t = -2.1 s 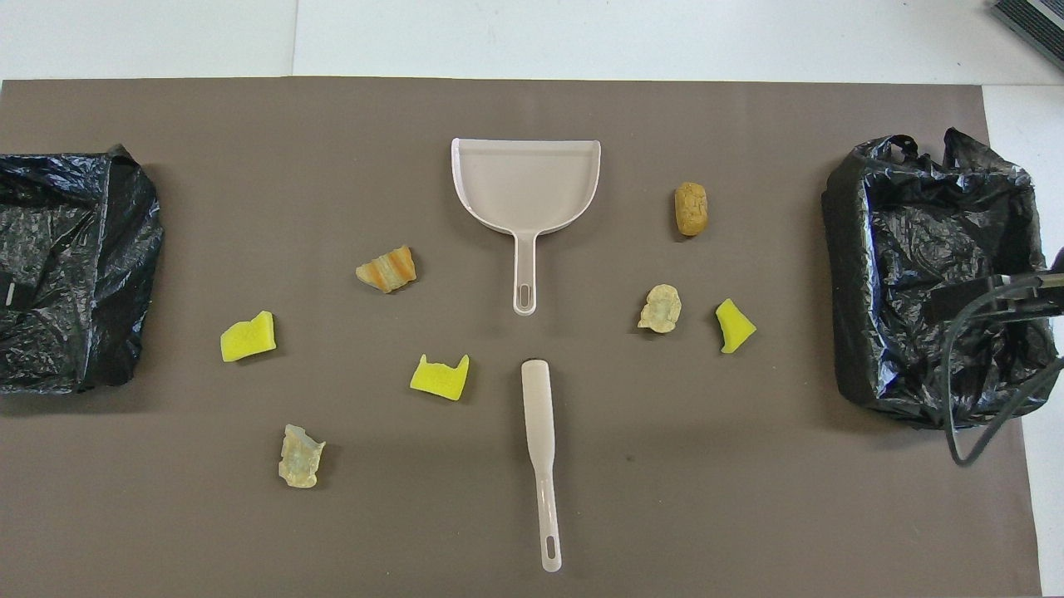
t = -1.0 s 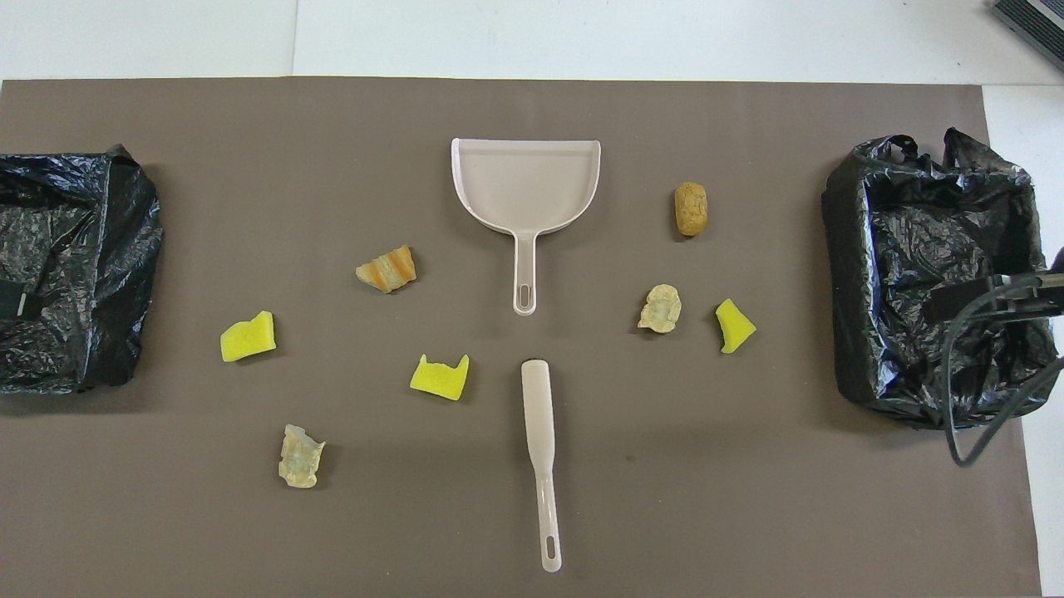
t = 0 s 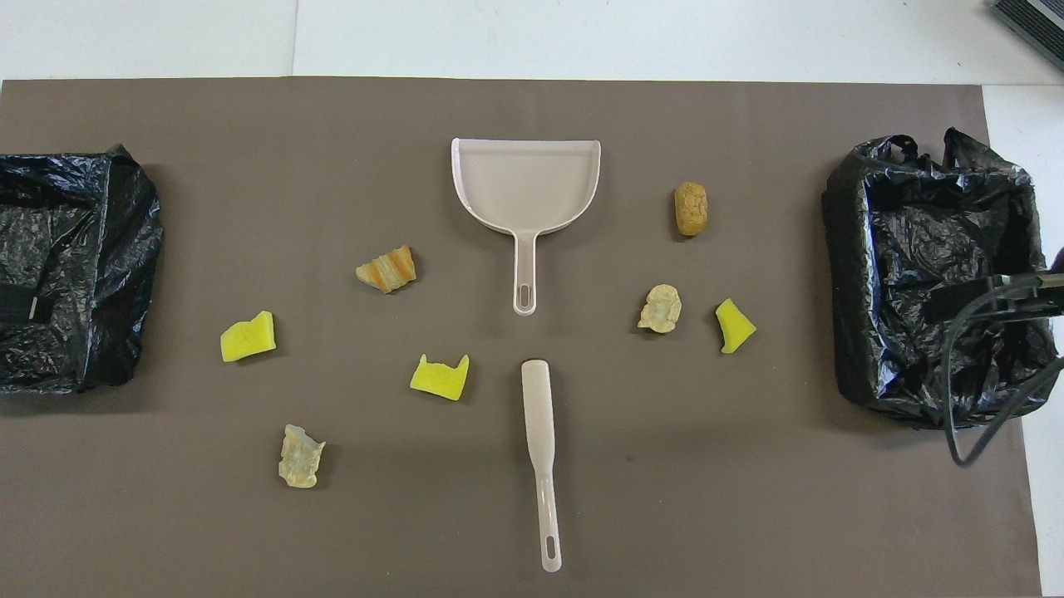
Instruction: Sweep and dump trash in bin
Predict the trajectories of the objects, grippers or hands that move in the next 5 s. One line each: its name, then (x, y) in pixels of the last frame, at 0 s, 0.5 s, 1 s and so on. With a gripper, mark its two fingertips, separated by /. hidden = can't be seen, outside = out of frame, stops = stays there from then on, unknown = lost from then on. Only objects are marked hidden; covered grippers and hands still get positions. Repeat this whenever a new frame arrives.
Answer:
robot's left gripper: (38, 310)/outside (38, 309)/outside (38, 308)/outside (44, 305)/outside (70, 301)/outside (194, 303)/(93, 289) (391, 359)/(305, 349) (509, 450)/(435, 441) (572, 500)/(508, 494) (574, 509)/(520, 504) (536, 486)/(518, 486)
robot's right gripper: (1027, 306)/(933, 311) (1027, 306)/(933, 311) (1027, 306)/(933, 311) (1027, 306)/(933, 311) (1027, 306)/(933, 311) (1027, 306)/(933, 311) (1055, 319)/(961, 320) (932, 288)/(851, 293) (799, 242)/(727, 243) (723, 242)/(656, 245) (610, 237)/(547, 230)

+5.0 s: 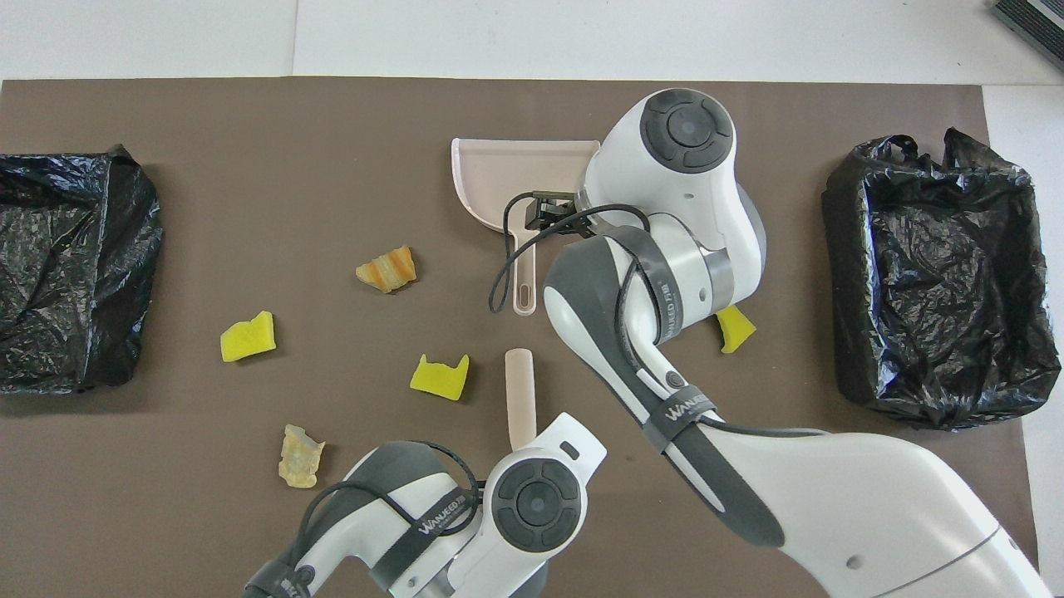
beige dustpan: (525, 199) (525, 199) (525, 199) (522, 192) (542, 170) (545, 211) (538, 269) (525, 282) (512, 291) stops
beige hand brush: (524, 450) (437, 398) (350, 399) (294, 420) (284, 431) (282, 472) (278, 523) (294, 479) (320, 412) (363, 378) (416, 374)
yellow sponge piece: (248, 337) (248, 337) (248, 337) hidden hidden hidden (248, 337) (248, 337) (263, 317) (275, 299) (274, 299)
notched yellow sponge piece: (439, 377) (396, 380) hidden hidden hidden hidden (274, 379) (288, 372) (329, 334) (384, 296) (443, 279)
striped croissant piece: (387, 269) (387, 269) (387, 269) (387, 269) (387, 269) (387, 269) (387, 269) (387, 269) (387, 269) (402, 264) (432, 252)
pale flat dumpling: (301, 457) hidden (301, 457) (301, 457) (301, 457) hidden hidden hidden hidden (385, 339) (437, 321)
robot's left gripper: (536, 486)/(519, 487) (455, 430)/(438, 434) (371, 424)/(354, 429) (317, 443)/(299, 453) (324, 448)/(307, 461) (320, 464)/(303, 479) (321, 548)/(305, 562) (341, 498)/(328, 513) (353, 427)/(337, 437) (366, 397)/(349, 401) (429, 412)/(412, 412)
robot's right gripper: (611, 237)/(547, 230) (574, 253)/(513, 248) (560, 265)/(505, 265) (547, 276)/(526, 276) (605, 240)/(585, 250) (646, 267)/(637, 287) (639, 273)/(637, 294) (613, 269)/(613, 290) (612, 288)/(608, 309) (601, 296)/(598, 317) (606, 296)/(603, 316)

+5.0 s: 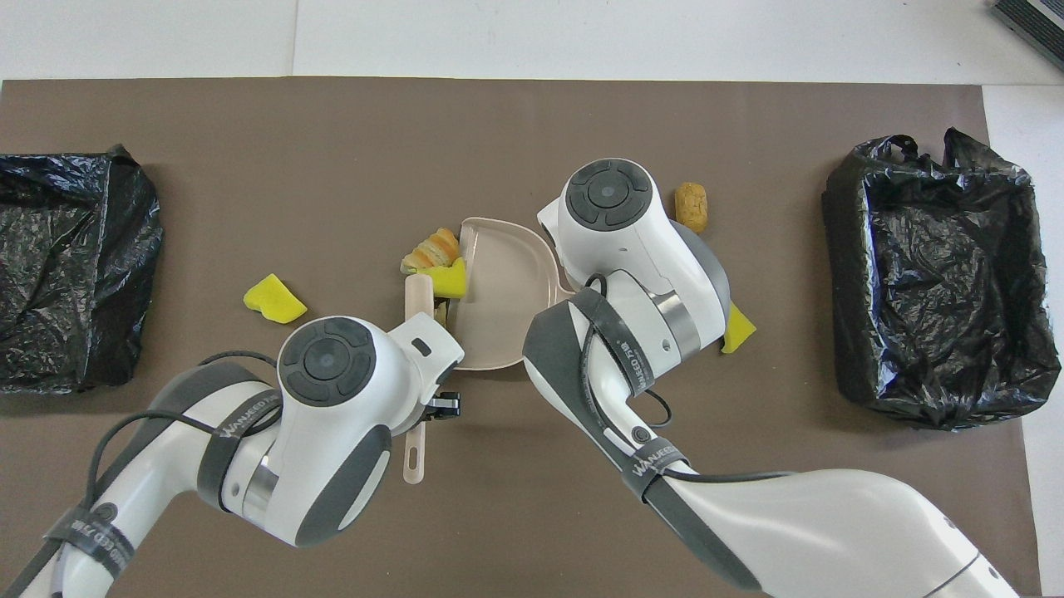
beige hand brush: (416, 374) (423, 393) (313, 384) (264, 361) (264, 345) (368, 359) (457, 385) (401, 347) (385, 323) (408, 324) (449, 354)
yellow sponge piece: (274, 299) (274, 299) hidden (280, 300) (297, 304) (407, 325) (499, 337) (484, 339) (482, 338) (481, 337) (500, 340)
notched yellow sponge piece: (442, 279) (494, 267) (494, 267) (494, 267) (494, 267) (495, 266) (509, 248) (509, 248) (509, 247) (509, 246) (517, 259)
striped croissant piece: (432, 252) (437, 248) (437, 248) (437, 248) (437, 248) (437, 248) (437, 248) (437, 248) (447, 258) (462, 275) (489, 295)
pale flat dumpling: (437, 321) (444, 326) (445, 306) (444, 306) (444, 307) (450, 306) (519, 289) (519, 289) (519, 288) (519, 288) (527, 294)
robot's left gripper: (429, 411)/(411, 411) (481, 441)/(462, 440) (337, 430)/(315, 434) (229, 399)/(209, 407) (282, 374)/(264, 379) (386, 394)/(369, 395) (469, 421)/(451, 421) (410, 383)/(392, 382) (364, 329)/(347, 327) (400, 353)/(383, 348) (447, 387)/(430, 384)

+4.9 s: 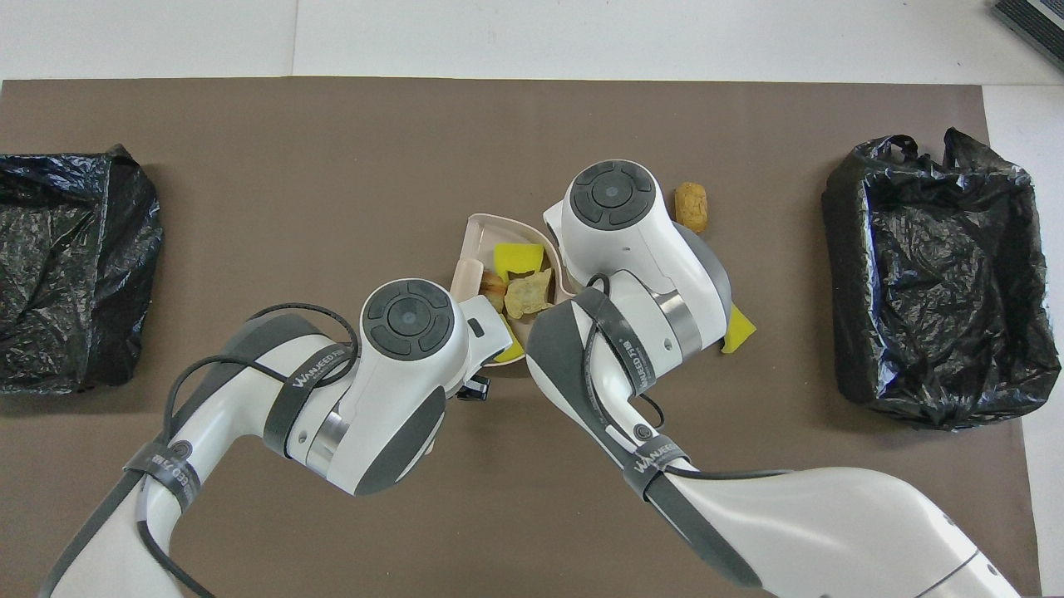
beige dustpan: (515, 292) (515, 292) (523, 275) (632, 210) (852, 205) (1003, 271) (1021, 292) (1021, 291) (1030, 289) (1008, 270) (871, 211)
beige hand brush: (452, 352) (429, 362) (416, 388) (465, 473) (494, 521) (495, 521) (488, 508) stops
yellow sponge piece: (500, 341) (499, 339) (497, 318) (602, 258) (819, 257) (987, 321) (980, 339) (952, 337) (944, 334) hidden hidden
notched yellow sponge piece: (517, 259) (515, 258) (527, 240) (645, 174) (862, 165) (1017, 225) (995, 246) (940, 251) (915, 247) hidden hidden
striped croissant piece: (490, 296) (482, 292) (485, 276) (591, 210) (801, 205) (962, 272) (921, 305) (892, 310) (887, 309) (886, 309) hidden
pale flat dumpling: (527, 294) (527, 294) (535, 278) (652, 220) (870, 218) (1028, 283) (987, 292) (948, 290) (931, 284) hidden hidden
robot's left gripper: (447, 388)/(430, 384) (437, 395)/(420, 395) (428, 421)/(410, 423) (475, 507)/(457, 509) (505, 555)/(487, 555) (507, 560)/(489, 560) (502, 535)/(461, 535) (468, 441)/(399, 440) (311, 349)/(229, 339) (167, 317)/(67, 302) (151, 287)/(47, 272)
robot's right gripper: (607, 300)/(602, 320) (607, 300)/(602, 320) (617, 291)/(610, 311) (744, 242)/(735, 263) (991, 244)/(983, 266) outside outside outside outside outside (1006, 271)/(984, 292)

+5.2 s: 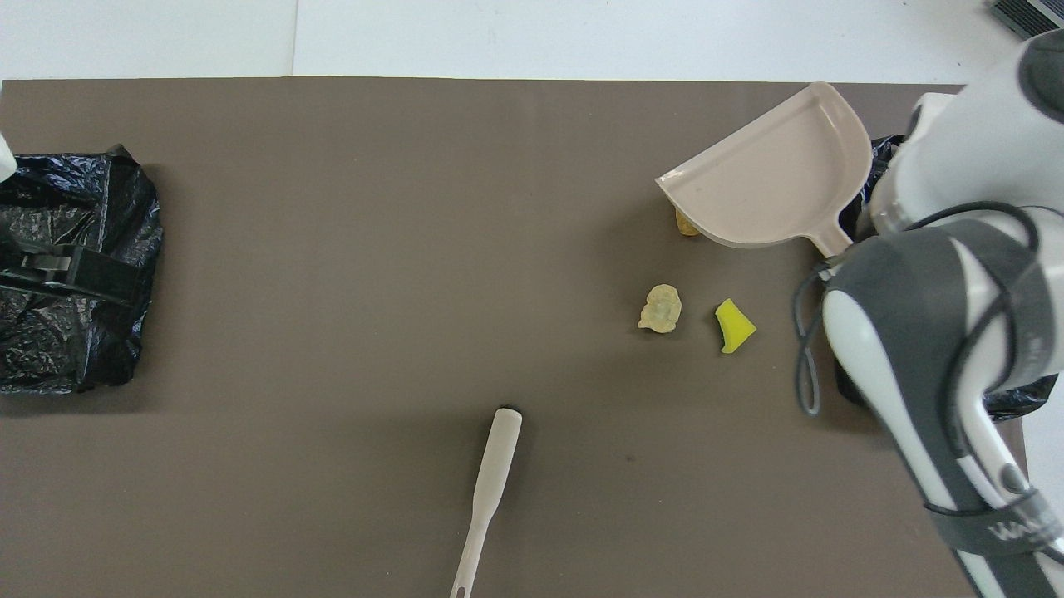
beige dustpan: (785, 178) (634, 172) (524, 189) (475, 216) (474, 219) (474, 219) (474, 219) (474, 219) (474, 219) (465, 211) (452, 199)
beige hand brush: (487, 502) (487, 502) (487, 502) (487, 502) (487, 502) (487, 502) (487, 502) (487, 502) (487, 502) (508, 491) (536, 477)
robot's left gripper: (129, 292)/(25, 281) (103, 273)/outside (107, 271)/(2, 262) (105, 271)/outside (114, 272)/(9, 261) (152, 248)/(52, 235) (340, 224)/(262, 211) (470, 245)/(405, 241) (498, 264)/(439, 261) (483, 266)/(446, 263) (449, 252)/(428, 247)
robot's right gripper: (865, 264)/(839, 276) (663, 253)/(639, 253) (518, 284)/(497, 284) (485, 301)/(465, 299) (503, 288)/(457, 284) (581, 323)/(504, 319) (524, 481)/(450, 465) (507, 523)/(444, 504) (495, 537)/(436, 517) (478, 535)/(461, 529) (516, 516)/(498, 511)

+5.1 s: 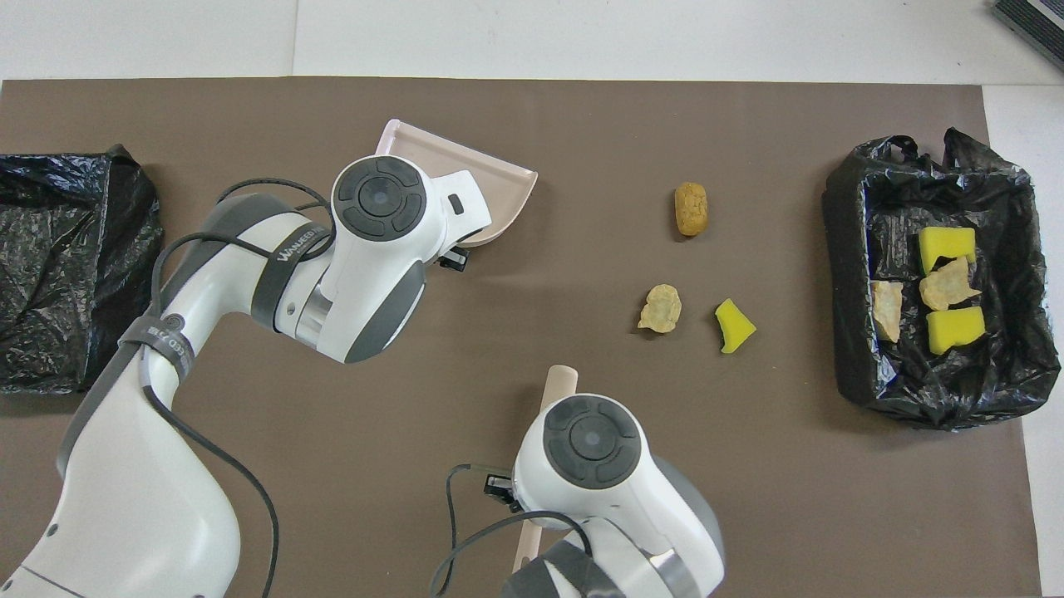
beige dustpan: (449, 196) (421, 224) (460, 265) (479, 287) (487, 313) (481, 324) (474, 324) stops
beige hand brush: (544, 473) (709, 380) (771, 382) (715, 381) (612, 384) (552, 386) (609, 344) (738, 270) (742, 248) (647, 299) (580, 336)
small rounded pastry piece: (660, 309) (660, 309) (660, 309) (640, 305) (559, 295) (517, 276) (502, 275) (497, 269) (493, 266) (480, 267) (471, 267)
small yellow sponge wedge: (733, 326) hidden (733, 326) (676, 311) (582, 307) (522, 305) (540, 294) (540, 289) (540, 289) (534, 296) (530, 301)
brown potato-like nugget: (690, 209) (690, 209) (690, 209) (690, 209) (690, 209) (690, 209) (690, 209) (690, 209) (680, 199) (583, 235) (515, 261)
robot's left gripper: (429, 253)/(408, 245) (370, 264)/(358, 246) (395, 294)/(388, 274) (415, 310)/(410, 289) (421, 331)/(419, 310) (412, 343)/(409, 322) (401, 341)/(398, 321) stops
robot's right gripper: (549, 507)/(530, 502) (725, 407)/(705, 408) (816, 404)/(797, 407) (736, 410)/(719, 412) (616, 408)/(600, 409) (548, 418)/(532, 416) (619, 377)/(602, 377) (757, 285)/(741, 293) (768, 259)/(753, 267) (673, 308)/(659, 314) (573, 376)/(558, 381)

